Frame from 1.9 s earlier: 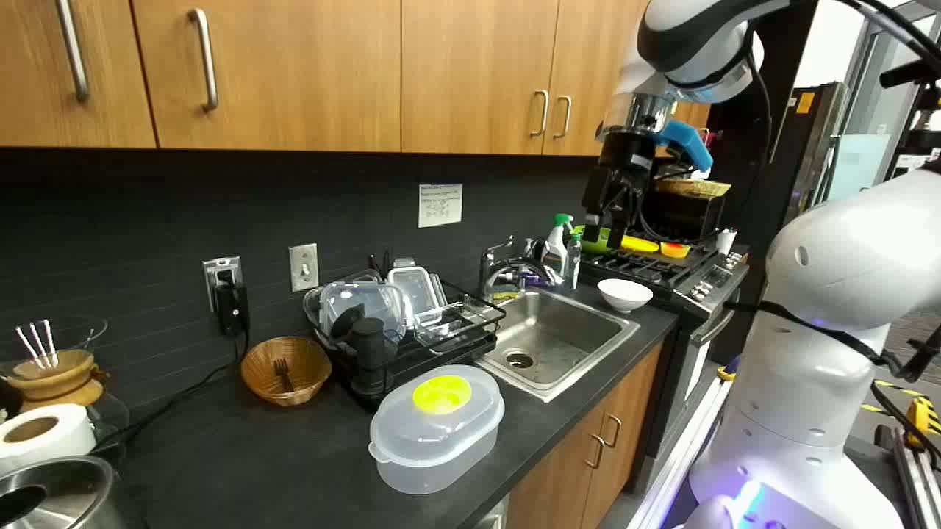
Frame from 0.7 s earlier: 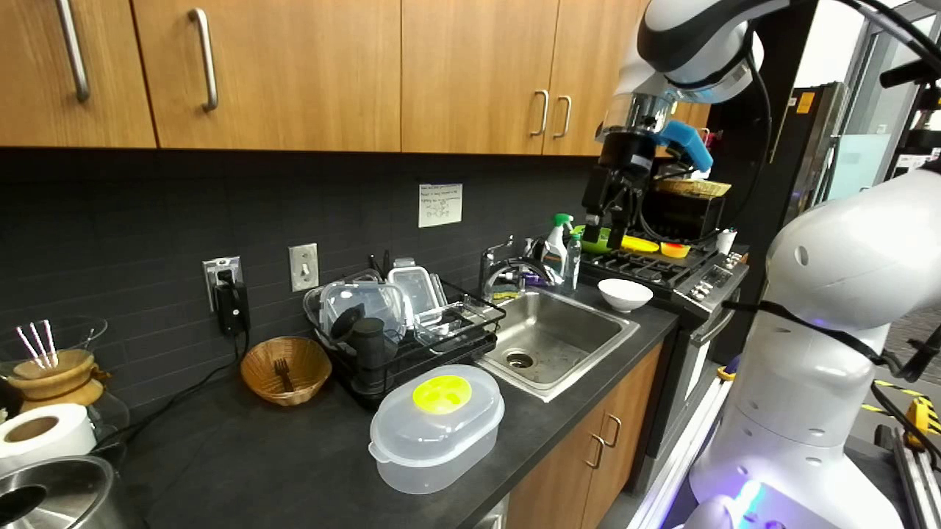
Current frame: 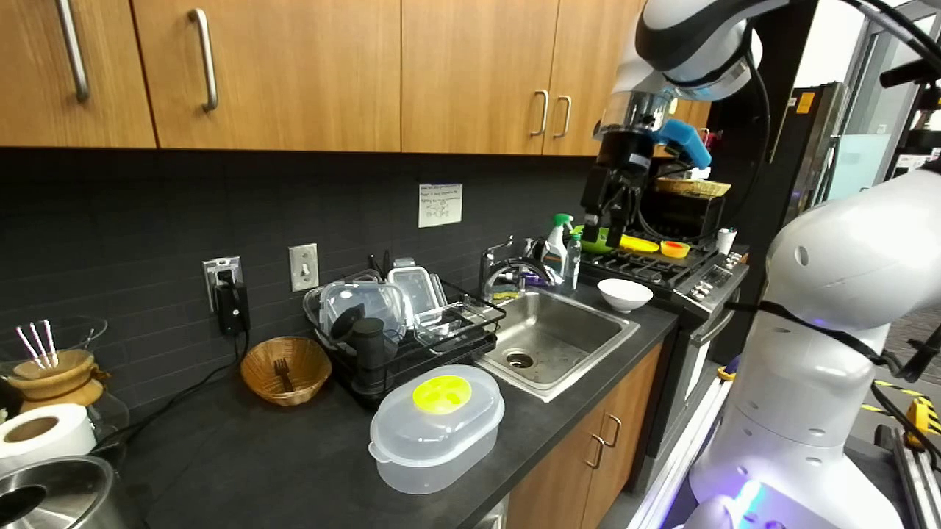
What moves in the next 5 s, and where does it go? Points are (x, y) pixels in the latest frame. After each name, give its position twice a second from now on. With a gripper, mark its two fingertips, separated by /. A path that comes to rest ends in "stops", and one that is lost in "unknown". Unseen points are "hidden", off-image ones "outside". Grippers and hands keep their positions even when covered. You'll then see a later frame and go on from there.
gripper: (610, 248)/(589, 243) (607, 252)/(587, 252) (599, 258)/(581, 268) (584, 259)/(567, 276) (571, 251)/(561, 277) (574, 244)/(564, 273) (577, 241)/(566, 272) (554, 245)/(554, 275) (539, 258)/(559, 284) (531, 260)/(563, 281) (524, 259)/(560, 279)

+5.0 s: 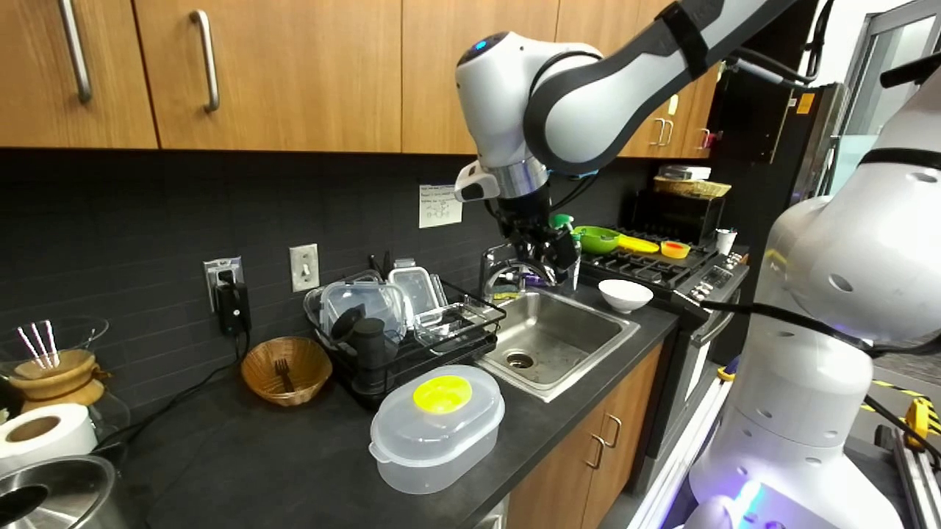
gripper: (524, 259)/(560, 279) (524, 259)/(559, 278) (486, 264)/(524, 285) (438, 270)/(479, 297) (413, 276)/(455, 306) (416, 275)/(458, 305) (416, 277)/(458, 307) (439, 282)/(475, 309) (460, 297)/(496, 321) (467, 286)/(502, 310) (469, 284)/(505, 307)

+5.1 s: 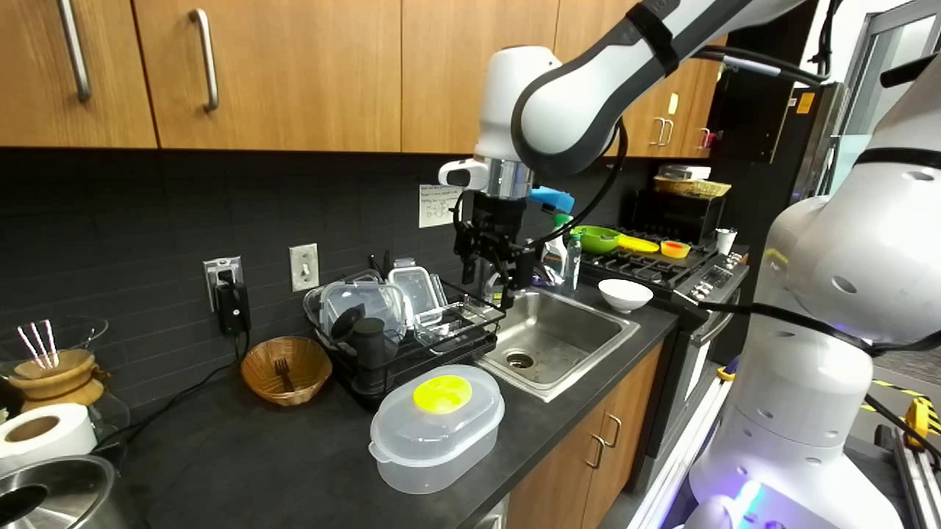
gripper: (468, 285)/(504, 307) (460, 290)/(497, 311) (450, 302)/(488, 320) (440, 308)/(479, 326) (435, 315)/(474, 333) (431, 323)/(468, 340) (430, 327)/(466, 345) (429, 334)/(465, 351) (429, 338)/(464, 356) (432, 344)/(466, 362) (431, 353)/(465, 370)

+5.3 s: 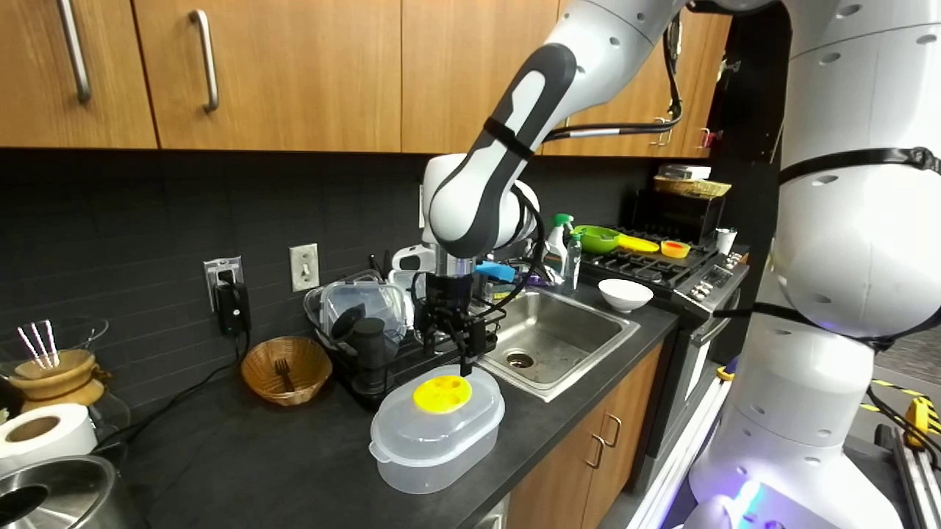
gripper: (430, 356)/(465, 373) (429, 360)/(463, 378) (429, 364)/(461, 384) (428, 365)/(461, 385) (429, 365)/(461, 385) (441, 366)/(470, 385) (449, 366)/(479, 382) (449, 364)/(482, 377) (444, 352)/(480, 365) (443, 352)/(479, 365) (451, 351)/(486, 364)

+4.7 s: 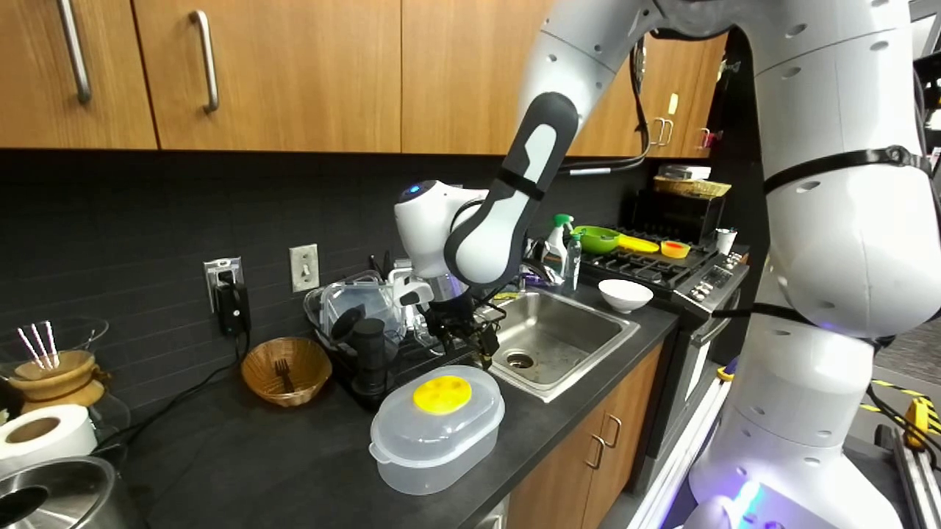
gripper: (451, 352)/(486, 364) (444, 348)/(479, 360) (427, 350)/(465, 363) (415, 364)/(454, 380) (418, 377)/(453, 398) (419, 376)/(451, 399) (425, 376)/(453, 399) (433, 381)/(463, 402) (436, 382)/(455, 394) (438, 381)/(462, 395) (437, 377)/(471, 394)

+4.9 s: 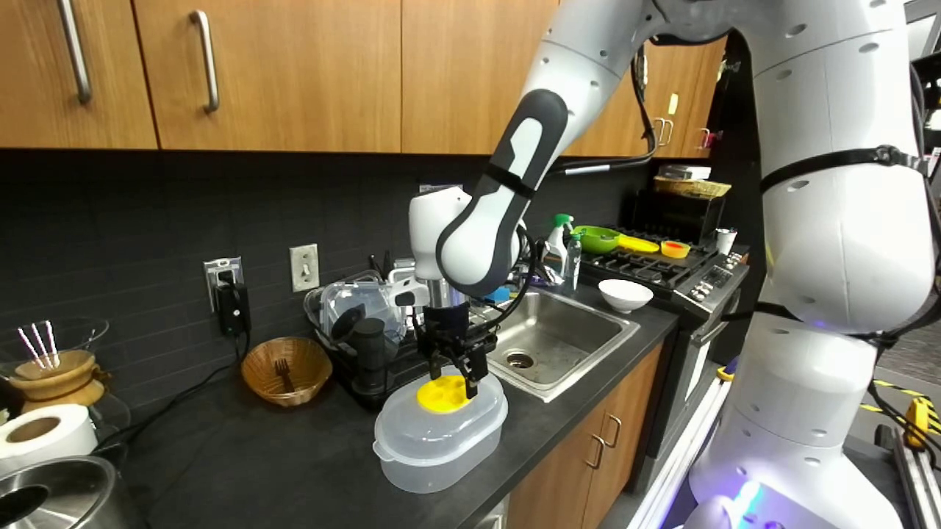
gripper: (437, 377)/(471, 394) (442, 381)/(462, 391) (449, 383)/(454, 386) (445, 382)/(457, 387) (438, 376)/(467, 389) (435, 375)/(469, 391) (431, 381)/(464, 397) (431, 382)/(450, 392) (435, 384)/(435, 384) stops

